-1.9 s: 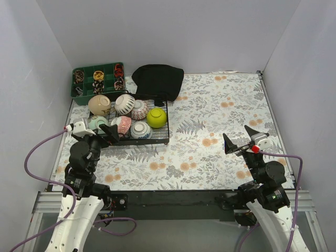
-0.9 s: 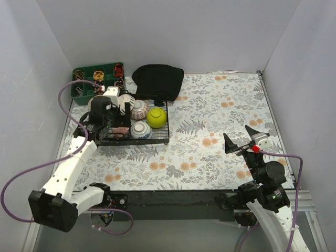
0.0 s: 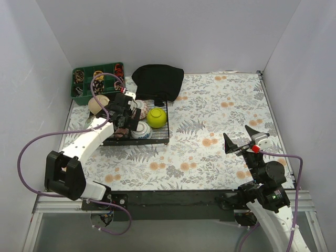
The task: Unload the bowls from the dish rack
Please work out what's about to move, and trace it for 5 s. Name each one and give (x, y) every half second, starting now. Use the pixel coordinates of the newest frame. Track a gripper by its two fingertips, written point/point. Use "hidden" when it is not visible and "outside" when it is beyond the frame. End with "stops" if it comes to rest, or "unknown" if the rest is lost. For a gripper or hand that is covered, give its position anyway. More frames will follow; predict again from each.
robot's left gripper: (114, 121)/(132, 126) (115, 122)/(131, 127) (116, 122)/(129, 125) (116, 120)/(130, 123) (116, 120)/(130, 123) (117, 121)/(130, 124) (119, 118)/(131, 125) (117, 114)/(129, 120) (113, 113)/(127, 117) (116, 118)/(135, 123) (113, 121)/(131, 125)
robot's right gripper: (224, 132)/(244, 125) (225, 132)/(245, 125) (224, 133)/(243, 125) (207, 138)/(221, 124) (195, 145)/(204, 131) (194, 148)/(202, 135) (194, 150)/(201, 136) (193, 151)/(200, 137) (192, 151)/(199, 138) (192, 153)/(198, 140) (192, 154)/(198, 142)

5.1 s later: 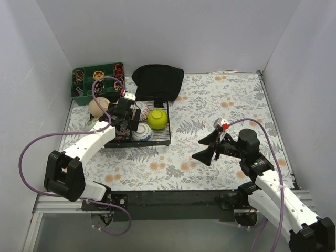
pink patterned bowl: (121, 128) (120, 128) (118, 127) (116, 125) (117, 122) (123, 117) (134, 117) (140, 114) (151, 115) (192, 114) (208, 112)
robot's left gripper: (113, 122)/(131, 125) (112, 122)/(127, 123) (110, 122)/(124, 121) (109, 117)/(124, 116) (112, 113)/(126, 112) (118, 108)/(132, 105) (131, 109)/(142, 105) (136, 113)/(146, 107) (136, 110)/(150, 106) (114, 107)/(134, 106) (107, 107)/(128, 107)
robot's right gripper: (192, 155)/(198, 142) (192, 155)/(198, 142) (191, 155)/(197, 142) (190, 155)/(196, 143) (183, 152)/(187, 141) (159, 142)/(160, 129) (142, 130)/(145, 116) (138, 122)/(138, 120) (149, 123)/(149, 123) (195, 120)/(195, 120) (207, 117)/(207, 117)

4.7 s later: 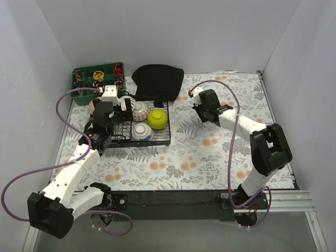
pink patterned bowl: (205, 113) (209, 112) (213, 110) stops
robot's left gripper: (110, 107)/(130, 107) (107, 107)/(128, 108) (108, 108)/(128, 108) (113, 109)/(132, 112) (119, 99)/(138, 103) (122, 102)/(140, 107) (122, 101)/(138, 106) (124, 101)/(135, 105) (122, 101)/(133, 105) (121, 103)/(132, 106) (124, 101)/(136, 101)
robot's right gripper: (202, 115)/(202, 115) (207, 117)/(208, 116) (199, 115)/(211, 107) (197, 124)/(211, 116) (197, 136)/(210, 127) (196, 138)/(208, 128) (195, 140)/(207, 130) (195, 140)/(206, 130) (195, 140)/(206, 130) (191, 143)/(201, 132) (171, 151)/(177, 138)

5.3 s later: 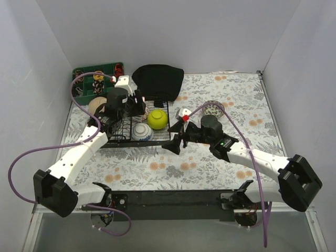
white striped bowl: (136, 106) (152, 112) (152, 109) (159, 117) (208, 123) (237, 124) (241, 120) (240, 117) stops
robot's left gripper: (133, 105)/(145, 105) (147, 114)/(156, 112) (147, 112)/(156, 110) (134, 106)/(150, 104) (112, 106)/(132, 103) (108, 107)/(129, 104) (107, 107)/(127, 104) (105, 107)/(125, 104) (96, 107)/(116, 102) (78, 125)/(95, 114) (80, 127)/(97, 117)
robot's right gripper: (162, 145)/(167, 130) (148, 133)/(154, 119) (148, 122)/(148, 122) (157, 128)/(157, 128) (202, 131)/(202, 131) (234, 124)/(234, 124) (233, 122)/(233, 122) (227, 117)/(238, 115) (203, 123)/(218, 119) (184, 139)/(195, 129) (179, 144)/(188, 132)

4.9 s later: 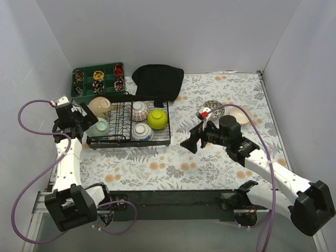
pale mint green bowl: (98, 128) (98, 128) (99, 128) (99, 128) (101, 126) (109, 125) (121, 117) (145, 118) (164, 133) (167, 137) (170, 140)
robot's left gripper: (78, 129)/(94, 118) (83, 128)/(100, 120) (86, 130)/(103, 123) (87, 130)/(104, 122) (91, 128)/(104, 122) (100, 128)/(113, 123) (110, 114)/(124, 115) (136, 113)/(148, 124) (156, 124)/(163, 140) (161, 130)/(166, 146) (162, 133)/(167, 149)
robot's right gripper: (180, 143)/(189, 131) (178, 145)/(186, 133) (178, 146)/(186, 133) (178, 147)/(186, 135) (178, 148)/(185, 136) (178, 148)/(185, 136) (178, 148)/(186, 136) (179, 144)/(187, 131) (175, 134)/(178, 118) (170, 140)/(168, 128) (168, 146)/(168, 146)

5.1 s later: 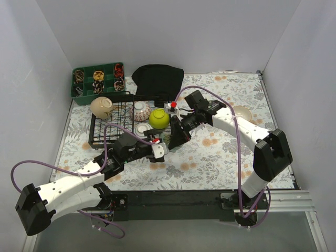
pale mint green bowl: (171, 141) (187, 128) hidden hidden hidden (214, 132) hidden hidden hidden hidden (214, 132)
beige bowl: (101, 107) (101, 107) (101, 107) (101, 107) (101, 107) (101, 107) (103, 108) (103, 108) (103, 108) (103, 108) (112, 108)
robot's left gripper: (162, 133)/(167, 149) (155, 119)/(167, 138) (129, 103)/(149, 112) (123, 103)/(143, 109) (122, 103)/(143, 109) (115, 102)/(135, 104) (88, 108)/(105, 100) (89, 112)/(103, 103) (93, 113)/(107, 104) (95, 112)/(106, 104) (101, 107)/(114, 103)
robot's right gripper: (168, 146)/(168, 146) (180, 134)/(181, 133) (207, 130)/(208, 129) (208, 131)/(209, 130) (201, 134)/(210, 129) (192, 126)/(207, 119) (188, 135)/(203, 127) (186, 136)/(200, 126) (184, 138)/(196, 128) (183, 141)/(194, 129) (182, 142)/(192, 130)

